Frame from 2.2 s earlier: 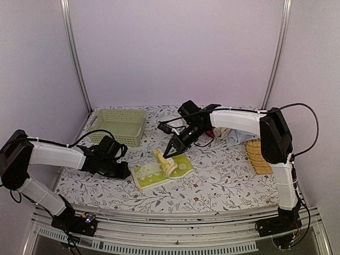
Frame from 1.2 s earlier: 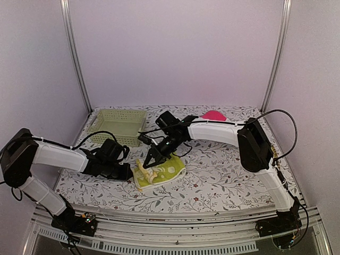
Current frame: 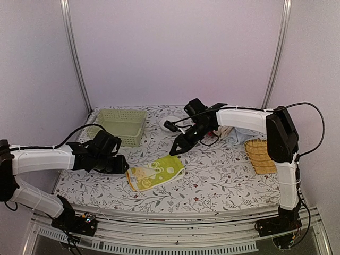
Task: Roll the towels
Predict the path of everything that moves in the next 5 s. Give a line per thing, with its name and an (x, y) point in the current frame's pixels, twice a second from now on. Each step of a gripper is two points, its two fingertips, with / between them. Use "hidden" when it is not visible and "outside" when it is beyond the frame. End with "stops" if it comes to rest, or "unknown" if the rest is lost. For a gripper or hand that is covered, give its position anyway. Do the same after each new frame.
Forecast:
green patterned towel: (156, 173) (157, 172) (158, 172) (158, 172) (159, 173) (159, 172) (159, 172) (162, 172) (162, 176) (165, 177) (172, 174)
robot's left gripper: (122, 167)/(129, 167) (122, 179)/(132, 175) (131, 180)/(135, 178) (134, 177)/(134, 177) (138, 174)/(138, 173) (131, 169)/(137, 166) (149, 171)/(150, 171) (151, 177)/(152, 177) (158, 169)/(160, 169) (161, 169)/(162, 169) (150, 181)/(151, 181)
robot's right gripper: (170, 155)/(173, 153) (175, 158)/(179, 155) (178, 159)/(181, 156) (177, 164)/(179, 161) (170, 164)/(173, 161) (181, 165)/(184, 163) (178, 163)/(180, 160) (186, 172)/(188, 170) (185, 198)/(186, 196) (186, 165)/(187, 162) (185, 179)/(186, 177)

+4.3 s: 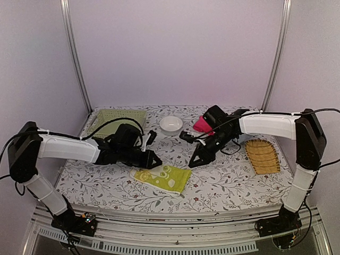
green patterned towel: (163, 178) (169, 175) (177, 171) (183, 169) (186, 170) (187, 168) stops
robot's left gripper: (160, 164)/(162, 164) (150, 182)/(151, 182) (170, 166)/(171, 166) (164, 164)/(166, 165) (182, 181)/(184, 184) (184, 181)/(187, 185) (178, 167)/(184, 177) (181, 178)/(184, 187) (184, 182)/(185, 188) (183, 181)/(184, 188) (185, 186)/(185, 187)
robot's right gripper: (189, 167)/(190, 164) (184, 174)/(185, 172) (189, 193)/(189, 190) (194, 164)/(195, 161) (182, 154)/(183, 152) (191, 152)/(194, 151) (198, 140)/(200, 138) (204, 153)/(205, 150) (203, 155)/(204, 152) stops

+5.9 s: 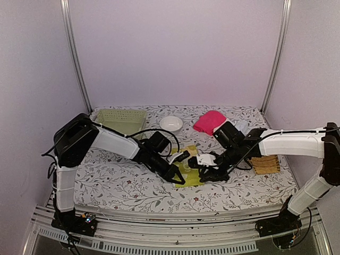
robot's left gripper: (183, 182)/(183, 182) (184, 182)/(184, 182) (184, 181)/(184, 181) (184, 181)/(184, 181) (183, 180)/(183, 180) (183, 180)/(183, 180) (177, 176)/(180, 176) (163, 177)/(168, 186) (188, 179)/(189, 189) (185, 182)/(186, 189) (186, 180)/(186, 185)
robot's right gripper: (201, 181)/(200, 177) (198, 185)/(197, 182) (197, 184)/(196, 179) (196, 188)/(195, 182) (197, 184)/(195, 178) (195, 186)/(194, 179) (192, 180)/(192, 180) (195, 186)/(195, 186) (196, 184)/(196, 184) stops

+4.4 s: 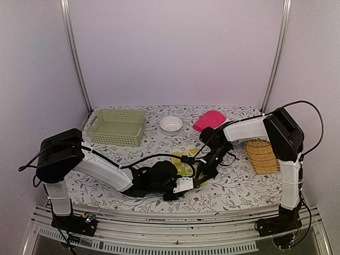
green patterned towel: (188, 167) (188, 167) (188, 167) (187, 170) (186, 172) (186, 175) (185, 178) stops
robot's left gripper: (185, 182)/(186, 190) (186, 181)/(186, 185) (185, 180)/(186, 186) (184, 185)/(184, 185) (181, 192)/(181, 192) (185, 197)/(185, 197) (185, 195)/(185, 196) (183, 195)/(183, 195) (183, 195)/(183, 195) (183, 195)/(183, 195) (175, 190)/(177, 191)
robot's right gripper: (196, 184)/(196, 184) (196, 184)/(196, 183) (196, 183)/(196, 183) (197, 182)/(197, 180) (195, 169)/(195, 168) (193, 169)/(194, 168) (206, 139)/(206, 136) (202, 189)/(200, 180) (194, 198)/(191, 190) (192, 196)/(191, 190) (191, 197)/(191, 196)

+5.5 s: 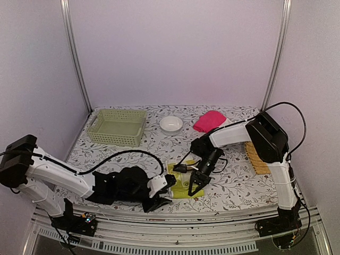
robot's left gripper: (167, 191)/(171, 201) (182, 189)/(183, 199) (183, 195)/(183, 196) (187, 190)/(188, 190) (184, 189)/(184, 190) (184, 190)/(184, 190) (178, 186)/(182, 188) (154, 169)/(161, 175) (153, 173)/(160, 183) (178, 188)/(180, 200) (178, 195)/(178, 198)
robot's right gripper: (190, 195)/(190, 195) (190, 195)/(190, 194) (192, 192)/(191, 191) (212, 141)/(211, 136) (205, 185)/(203, 178) (196, 194)/(194, 186) (192, 192)/(191, 190) (187, 199)/(186, 197) (187, 196)/(187, 195) (187, 196)/(187, 195) (188, 194)/(187, 192)

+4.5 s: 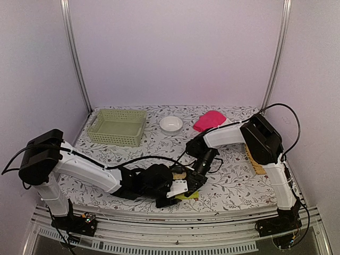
robot's left gripper: (178, 189)/(180, 201) (178, 195)/(178, 198) (178, 196)/(178, 199) (176, 197)/(176, 199) (178, 196)/(178, 198) (179, 192)/(180, 193) (180, 192)/(181, 192) (176, 190)/(179, 192) (161, 195)/(165, 206) (172, 188)/(175, 202) (175, 192)/(175, 198)
robot's right gripper: (187, 196)/(187, 195) (188, 192)/(187, 191) (182, 176)/(182, 175) (182, 176)/(183, 175) (186, 161)/(188, 159) (208, 166)/(207, 160) (193, 194)/(191, 186) (186, 191)/(186, 190) (183, 197)/(183, 196) (185, 192)/(185, 192) (185, 191)/(185, 191)

